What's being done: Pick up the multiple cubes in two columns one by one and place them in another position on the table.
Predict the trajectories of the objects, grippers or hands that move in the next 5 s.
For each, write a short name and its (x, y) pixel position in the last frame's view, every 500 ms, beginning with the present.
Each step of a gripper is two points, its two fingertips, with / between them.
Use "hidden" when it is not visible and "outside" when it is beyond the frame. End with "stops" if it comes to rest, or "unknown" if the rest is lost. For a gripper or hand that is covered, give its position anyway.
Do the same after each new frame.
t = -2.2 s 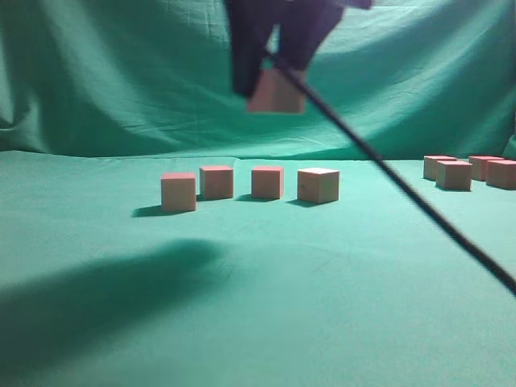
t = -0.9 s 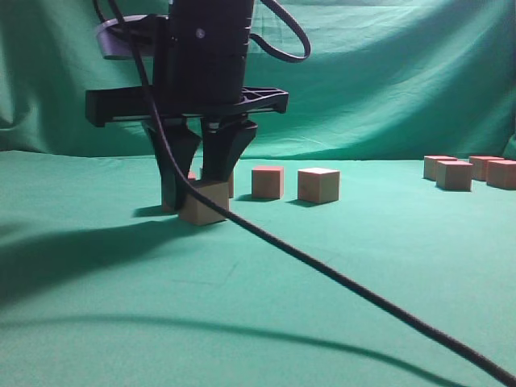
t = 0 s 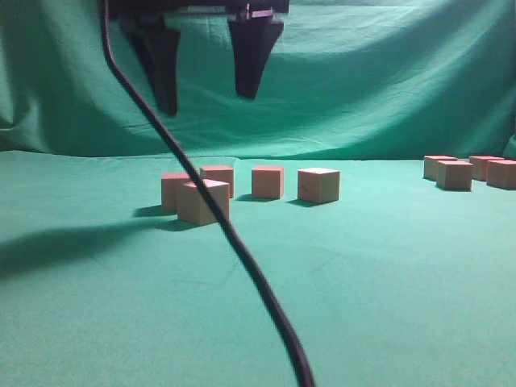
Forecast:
pink cube: hidden hidden hidden hidden hidden (482, 33) (416, 76) (312, 142) (249, 201) (254, 207) (253, 208)
black robot gripper: (169, 114)/(247, 98) outside outside outside outside (460, 41)/(504, 28) (395, 86)/(436, 71) (292, 156)/(329, 138) (232, 215)/(264, 196) (239, 221)/(268, 201) (236, 188)/(281, 170)

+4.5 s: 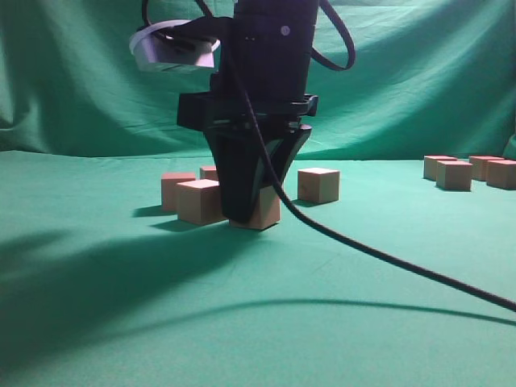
pink cube: (454, 176) (454, 176) (454, 176) (454, 176) (454, 176) (454, 163) (453, 141) (445, 98) (433, 45) (342, 67) (308, 173)
black robot gripper: (239, 222)/(268, 201) (235, 186)/(282, 169) (259, 135)/(319, 118) (368, 60)/(428, 42) (434, 106)/(500, 100) (427, 139)/(482, 135) (432, 142)/(471, 136) (421, 107)/(467, 98) (403, 53)/(466, 41) (307, 75)/(378, 64) (277, 181)/(335, 168)

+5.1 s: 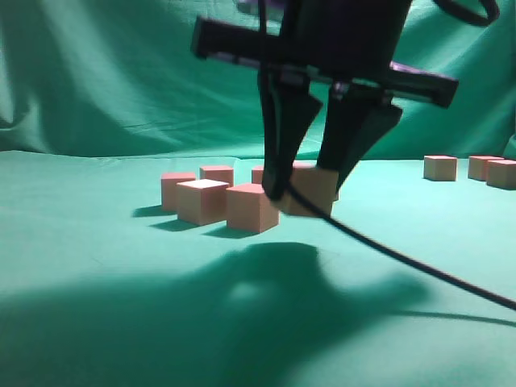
pink cube: (305, 191) (306, 207) (314, 217) (317, 220) stops
pink cube: (503, 174) (503, 174) (503, 174) (503, 174) (503, 174) (503, 174) (503, 174) (502, 149) (496, 58) hidden hidden
black robot gripper: (274, 199)/(330, 185) (277, 215)/(329, 203) (288, 228)/(338, 214) (266, 168)/(367, 152) (394, 71)/(470, 35) (469, 98)/(505, 80) (495, 148)/(514, 147) (481, 152)/(514, 148) (477, 64)/(513, 56) outside outside

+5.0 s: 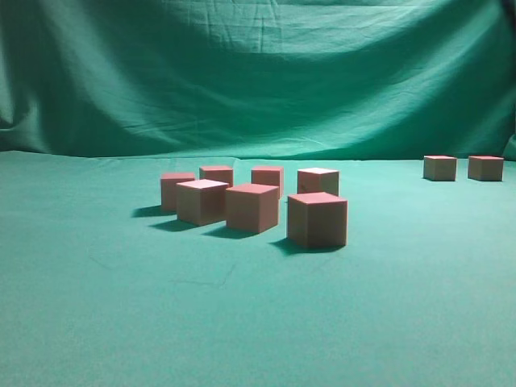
pink cube: (318, 220) (318, 220) (318, 220) (318, 220) (318, 220) (322, 218) (328, 216) stops
pink cube: hidden (301, 106) (303, 185) (299, 200) (304, 220) (314, 239) (318, 244) stops
black robot gripper: outside (265, 120)/(327, 104) (273, 205)/(326, 182) (270, 220)/(320, 196) (276, 241)/(322, 214) (285, 258)/(329, 227) (273, 215)/(328, 191) (274, 106)/(336, 93) (393, 46)/(450, 35) (435, 102)/(488, 100) (418, 158)/(464, 158)

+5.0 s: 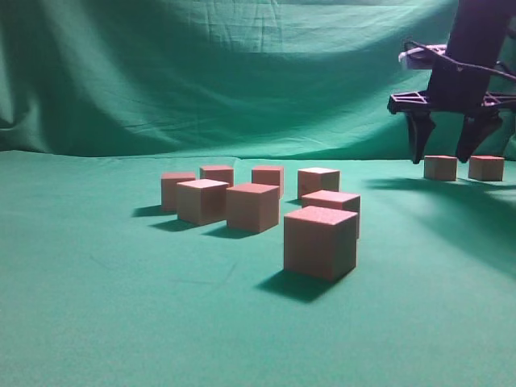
pink cube: (440, 168) (438, 162) (380, 10) hidden hidden hidden (208, 240) (215, 246) stops
black robot gripper: (416, 163)/(462, 162) (422, 164)/(451, 159) (364, 13)/(396, 6) outside outside outside (170, 253)/(219, 223) (151, 253)/(206, 220) (121, 94)/(196, 90) (248, 12)/(312, 11) (425, 27)/(476, 24)

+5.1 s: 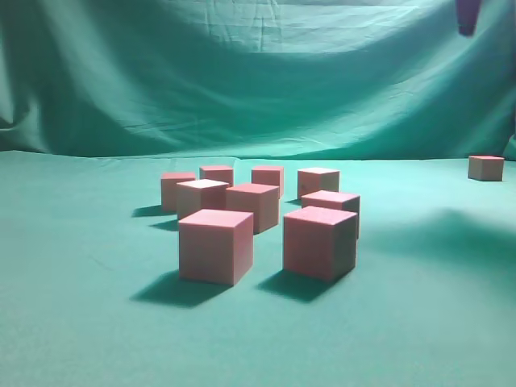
pink cube: (485, 168) (485, 168) (485, 168) hidden hidden hidden (250, 7) (143, 122) (126, 165) (125, 196) (124, 227)
black robot gripper: (467, 35)/(514, 31) (483, 125)/(514, 124) (455, 156)/(510, 156) outside outside outside (223, 11)/(272, 0) (103, 134)/(170, 115) (85, 178)/(155, 157) (85, 209)/(154, 187) (85, 239)/(153, 216)

